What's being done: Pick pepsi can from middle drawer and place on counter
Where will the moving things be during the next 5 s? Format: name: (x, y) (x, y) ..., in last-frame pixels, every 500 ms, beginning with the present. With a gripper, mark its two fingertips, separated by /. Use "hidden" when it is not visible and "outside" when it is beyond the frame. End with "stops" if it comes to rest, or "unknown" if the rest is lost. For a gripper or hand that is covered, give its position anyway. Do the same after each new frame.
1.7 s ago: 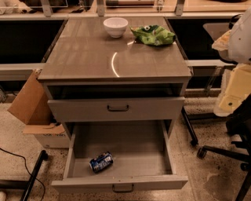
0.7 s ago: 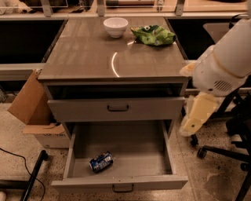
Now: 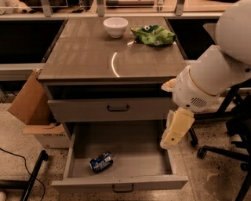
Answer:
robot gripper: (165, 147)/(162, 88) (147, 164)/(144, 108) (135, 174)/(132, 120) (129, 177)/(126, 125) (126, 175)/(122, 128) (123, 174)/(119, 131) (120, 175)/(117, 133) (118, 175)/(115, 135) (115, 174)/(112, 135) (113, 172)/(110, 135) (111, 170)/(108, 134)

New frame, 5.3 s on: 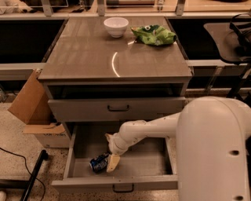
blue pepsi can: (101, 162) (101, 162) (101, 162) (101, 162) (101, 162) (107, 155) (115, 148) (120, 144) (125, 140) (134, 130) (143, 119)
robot gripper: (109, 171)/(106, 135) (106, 173)/(103, 138) (103, 172)/(101, 142) (102, 171)/(100, 147) (100, 169)/(98, 153) (106, 165)/(103, 148) (114, 157)/(111, 139) (120, 154)/(116, 135) (126, 150)/(121, 131) (136, 141)/(129, 120) (145, 132)/(137, 108)

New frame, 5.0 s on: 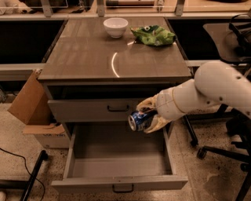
blue pepsi can: (143, 119) (145, 113) (144, 110) (139, 86) (134, 70) (132, 67) (127, 57) (120, 54) (114, 51) (111, 49) (108, 50)
robot gripper: (145, 132)/(137, 108) (147, 126)/(138, 101) (147, 122)/(137, 97) (141, 98)/(133, 74) (134, 82)/(128, 58) (132, 78)/(126, 55) (124, 68)/(121, 47) (116, 63)/(115, 45) (109, 60)/(110, 43) (106, 57)/(108, 41) (104, 57)/(107, 41)

